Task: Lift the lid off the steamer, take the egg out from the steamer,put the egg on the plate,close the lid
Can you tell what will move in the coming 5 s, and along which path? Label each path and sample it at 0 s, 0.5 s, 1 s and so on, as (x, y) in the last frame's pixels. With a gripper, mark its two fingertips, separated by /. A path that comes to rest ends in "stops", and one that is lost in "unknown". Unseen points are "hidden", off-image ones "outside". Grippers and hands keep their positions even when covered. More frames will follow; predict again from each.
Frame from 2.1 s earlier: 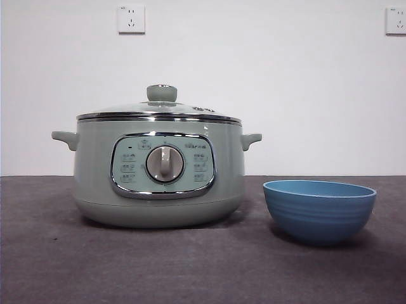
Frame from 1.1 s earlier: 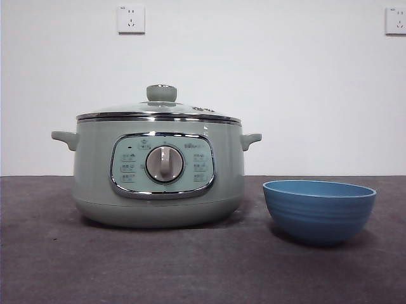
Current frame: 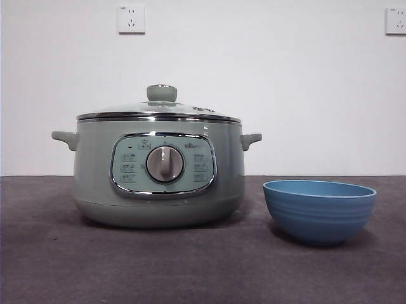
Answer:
glass lid with knob: (159, 109) (159, 109) (159, 109) (159, 109) (159, 109) (159, 109) (159, 109) (152, 77) (141, 25) hidden hidden
left gripper: outside outside outside (96, 12)/(130, 0) (138, 63)/(178, 46) (149, 100)/(193, 93) (154, 98)/(183, 96) outside outside outside outside
right gripper: outside outside outside outside outside outside outside outside outside (321, 0)/(358, 16) (220, 13)/(269, 44)

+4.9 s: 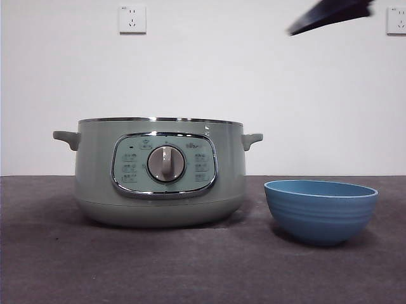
glass lid with knob: hidden hidden hidden hidden hidden hidden hidden hidden hidden (104, 9) (132, 55)
brown egg: hidden hidden hidden hidden hidden hidden (218, 20) (293, 53) (318, 175) hidden hidden
right gripper: (241, 0)/(289, 33) (137, 65)/(193, 89) (128, 127)/(181, 135) (133, 151)/(183, 156) (138, 160)/(179, 164) (145, 162)/(172, 165) (189, 50)/(218, 57) (273, 56)/(309, 57) (295, 186)/(333, 183) (294, 207)/(332, 207) (280, 144)/(334, 148)

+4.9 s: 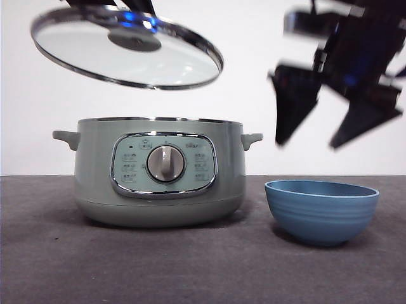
glass lid with knob: (128, 47) (151, 87) (160, 101) (164, 109) stops
left gripper: (129, 22)/(155, 18) (149, 69)/(175, 69) (156, 86)/(183, 87) (157, 97)/(184, 96) (156, 99)/(182, 98) (151, 101)/(185, 98) (121, 43)/(155, 38) (103, 7)/(136, 0) outside outside outside

